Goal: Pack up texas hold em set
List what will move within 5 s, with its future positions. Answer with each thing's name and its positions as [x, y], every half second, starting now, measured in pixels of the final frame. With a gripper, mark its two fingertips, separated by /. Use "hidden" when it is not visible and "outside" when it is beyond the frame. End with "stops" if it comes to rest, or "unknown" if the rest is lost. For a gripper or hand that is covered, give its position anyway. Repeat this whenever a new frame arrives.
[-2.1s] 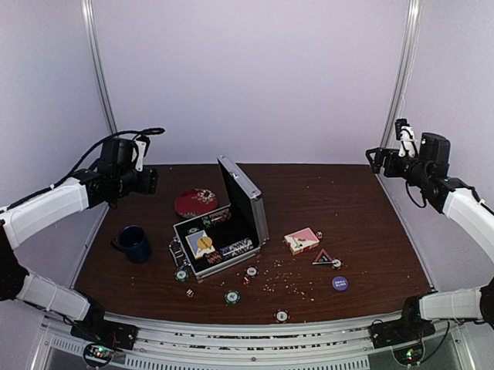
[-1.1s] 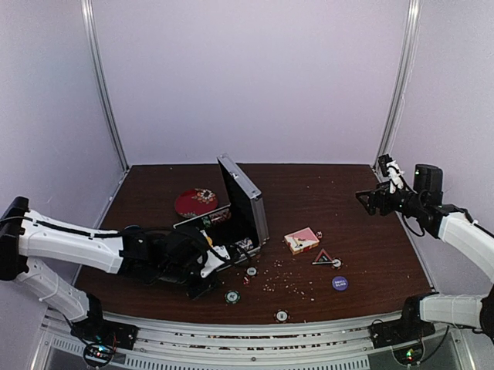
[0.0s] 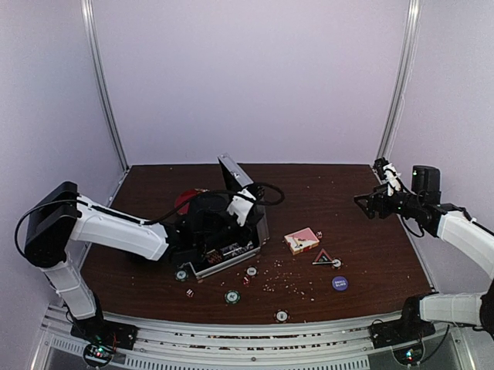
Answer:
aluminum poker case: [223, 222] [234, 216] [249, 207] [252, 205] [253, 203] [254, 202] [254, 202] [254, 202] [258, 203] [262, 203] [262, 203]
robot's left gripper: [255, 209]/[261, 214] [274, 199]/[276, 201] [289, 178]/[291, 179] [289, 169]/[297, 173] [268, 174]/[283, 184] [222, 180]/[245, 190] [199, 202]/[221, 205] [213, 218]/[230, 221] [221, 224]/[236, 229] [221, 225]/[237, 231] [205, 215]/[223, 220]
robot's right gripper: [355, 199]/[373, 189] [355, 199]/[373, 189] [355, 200]/[374, 190] [354, 202]/[373, 192] [354, 202]/[373, 192] [351, 207]/[367, 196] [325, 213]/[336, 195] [315, 234]/[322, 213] [317, 242]/[313, 216] [308, 242]/[297, 221] [312, 249]/[301, 226]

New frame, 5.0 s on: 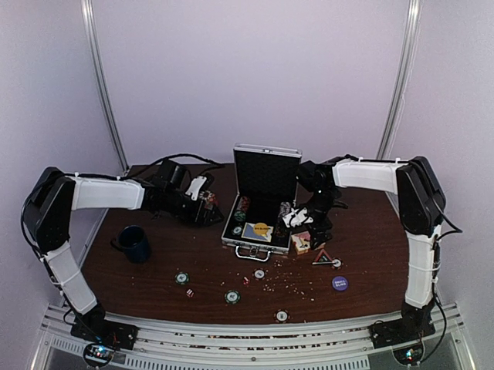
pink playing card box: [308, 242] [308, 242] [308, 240] [299, 224] [265, 205] [260, 204] [263, 205] [263, 210] stops
robot's left gripper: [206, 214]/[223, 219] [205, 217]/[222, 223] [204, 217]/[221, 223] [200, 208]/[217, 214] [184, 194]/[204, 200] stops
robot's right gripper: [313, 249]/[301, 226] [313, 250]/[303, 231] [314, 251]/[307, 235] [305, 227]/[301, 210] [265, 216]/[268, 198] [261, 210]/[265, 192] [266, 212]/[270, 195] [268, 218]/[272, 201] [268, 219]/[272, 199] [269, 215]/[273, 195] [270, 197]/[274, 182]

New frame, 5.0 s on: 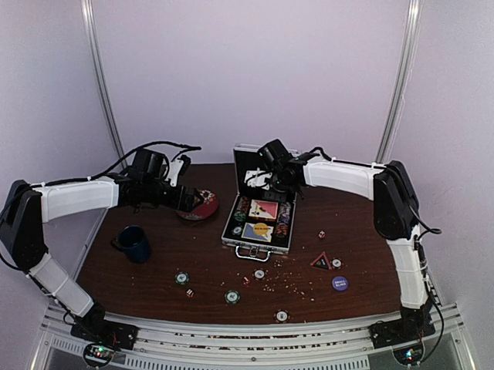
robot's left gripper: [183, 195]/[203, 201] [183, 195]/[203, 200] [183, 195]/[203, 201] [183, 195]/[203, 201] [182, 195]/[202, 200] [177, 203]/[194, 208] [195, 195]/[209, 202] [195, 190]/[211, 199] stops
robot's right gripper: [270, 196]/[273, 182] [268, 200]/[271, 187] [269, 200]/[272, 186] [269, 203]/[271, 189] [268, 204]/[271, 188] [266, 217]/[267, 199] [311, 260]/[311, 237] [318, 268]/[323, 243] [319, 262]/[327, 242] [319, 269]/[325, 250] [319, 268]/[324, 251]

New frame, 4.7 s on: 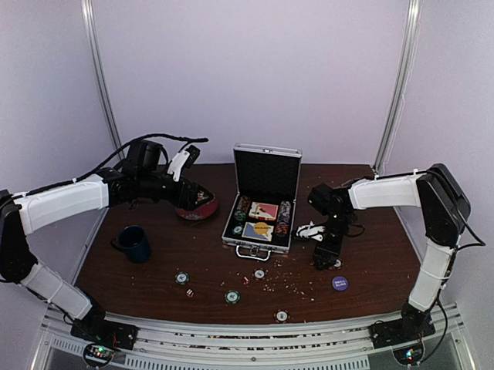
black and red triangular marker: [321, 262] [315, 249] [309, 236] [297, 219] [270, 211] [265, 211] stops
robot's right gripper: [319, 269]/[324, 250] [320, 268]/[324, 252] [320, 267]/[324, 252] [291, 221]/[297, 205] [265, 215]/[270, 200] [266, 215]/[270, 199] [265, 216]/[268, 198] [263, 219]/[266, 199] [291, 234]/[294, 213] [338, 279]/[338, 261] [349, 291]/[347, 272]

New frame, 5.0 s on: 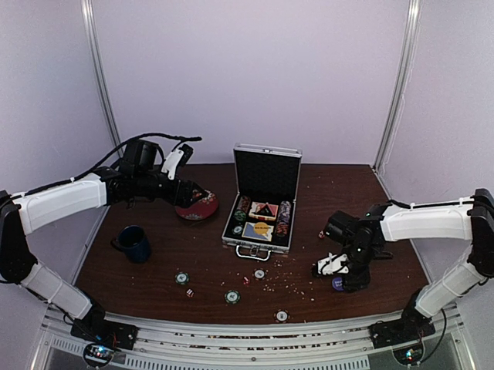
blue small blind button: [340, 284] [335, 281] [309, 270] [293, 263] [292, 263] [292, 263] [278, 240] [265, 216] hidden hidden [262, 207]
robot's right gripper: [349, 291]/[347, 272] [346, 291]/[345, 275] [317, 279]/[318, 268] [297, 271]/[299, 257] [292, 270]/[294, 255] [291, 270]/[293, 257] [292, 269]/[293, 258] [264, 220]/[267, 207] [264, 212]/[269, 201] stops

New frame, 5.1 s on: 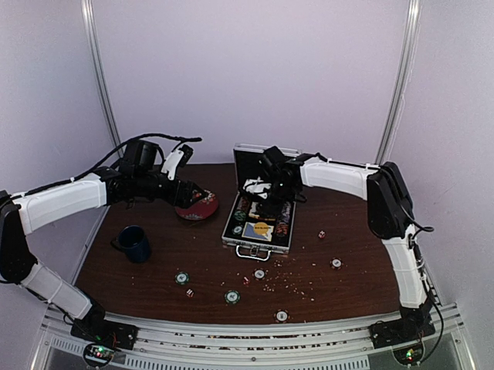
robot's left gripper: [187, 186]/[205, 195] [185, 189]/[203, 198] [210, 229]/[225, 246] [237, 263]/[248, 280] [239, 263]/[253, 279] [236, 267]/[249, 281] [238, 270]/[247, 280] [243, 275]/[246, 278] [243, 275]/[246, 279] [244, 276]/[247, 279] [250, 241]/[253, 244]
robot's right gripper: [263, 215]/[269, 201] [294, 233]/[298, 217] [321, 239]/[327, 224] [325, 230]/[334, 215] [325, 230]/[334, 215] [325, 231]/[334, 216] stops

